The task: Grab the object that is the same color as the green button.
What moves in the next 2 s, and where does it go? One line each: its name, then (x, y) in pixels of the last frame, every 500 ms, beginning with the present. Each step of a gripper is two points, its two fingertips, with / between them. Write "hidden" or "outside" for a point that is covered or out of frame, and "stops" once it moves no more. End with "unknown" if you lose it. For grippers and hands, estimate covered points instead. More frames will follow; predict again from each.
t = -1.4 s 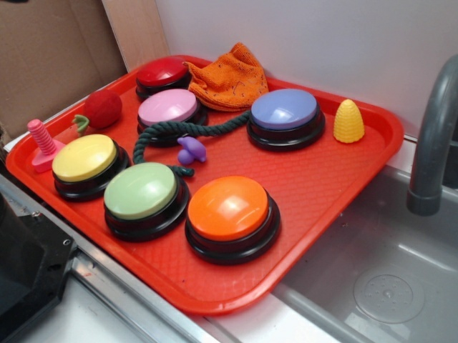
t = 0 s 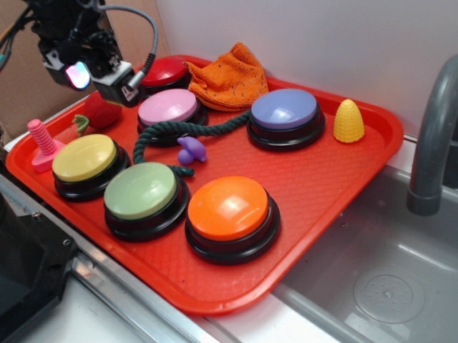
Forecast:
robot's right gripper: (87, 91)/(126, 103) (106, 115)/(146, 126) (124, 129)/(162, 145) (130, 142)/(168, 159) (136, 148)/(163, 160)

